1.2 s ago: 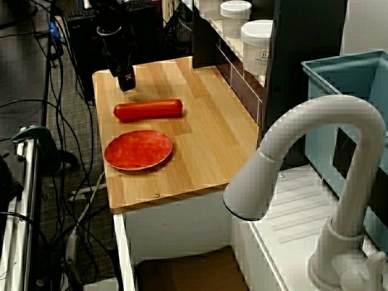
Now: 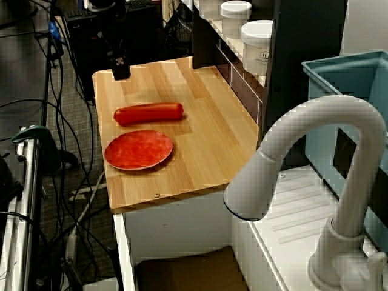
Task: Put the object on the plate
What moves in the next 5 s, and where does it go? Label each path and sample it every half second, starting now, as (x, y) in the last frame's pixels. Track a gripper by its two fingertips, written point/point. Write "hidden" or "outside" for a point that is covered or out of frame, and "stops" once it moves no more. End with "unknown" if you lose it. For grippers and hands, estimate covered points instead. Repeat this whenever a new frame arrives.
red toy sausage: (149, 113) (149, 111) (149, 112) (147, 112) (136, 98) (126, 87) (128, 105) (130, 123) (132, 141) stops
black robot gripper: (122, 79)/(119, 64) (134, 101)/(129, 85) (142, 118)/(137, 101) (142, 123)/(138, 109) (129, 110)/(126, 97) (117, 100)/(115, 87) (119, 120)/(117, 106) (120, 140)/(118, 124) (122, 159)/(120, 143) (121, 152)/(118, 131) (116, 134)/(113, 114)

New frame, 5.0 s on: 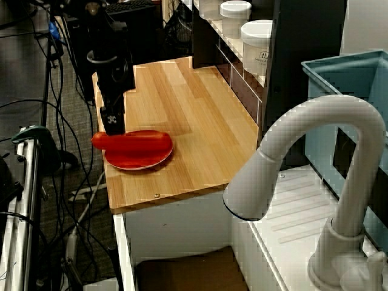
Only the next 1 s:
black robot gripper: (116, 134)/(113, 114) (113, 124)/(111, 104) (113, 122)/(110, 102)

